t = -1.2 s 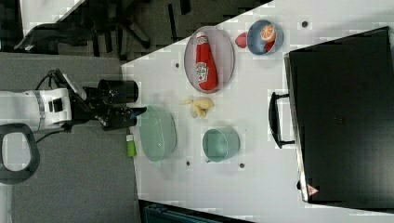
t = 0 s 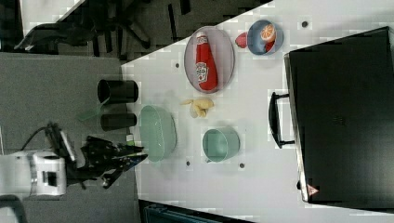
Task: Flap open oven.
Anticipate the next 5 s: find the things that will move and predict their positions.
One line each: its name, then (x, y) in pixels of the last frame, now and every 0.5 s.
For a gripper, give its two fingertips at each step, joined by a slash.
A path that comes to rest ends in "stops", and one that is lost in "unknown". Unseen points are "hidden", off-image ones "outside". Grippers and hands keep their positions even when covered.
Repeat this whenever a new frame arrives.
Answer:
oven door with black handle: (291, 120) (291, 120) (291, 120) (291, 120) (291, 120) (290, 120) (287, 120) (284, 119) (281, 119) stops
black robot gripper: (144, 148)/(148, 155) (157, 142)/(162, 147) (194, 135)/(197, 139) (241, 128)/(241, 131) (277, 124)/(275, 126) (285, 124)/(282, 125) (281, 121)/(279, 122) (278, 118)/(276, 120) (273, 117)/(271, 119) (268, 121)/(266, 123) (266, 121)/(264, 123)

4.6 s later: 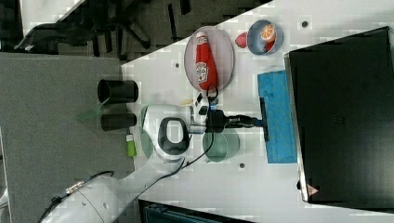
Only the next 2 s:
black robot gripper: (266, 123)/(264, 124) (266, 120)/(265, 122) (242, 116)/(241, 118) (198, 110)/(199, 113) (169, 105)/(171, 109)

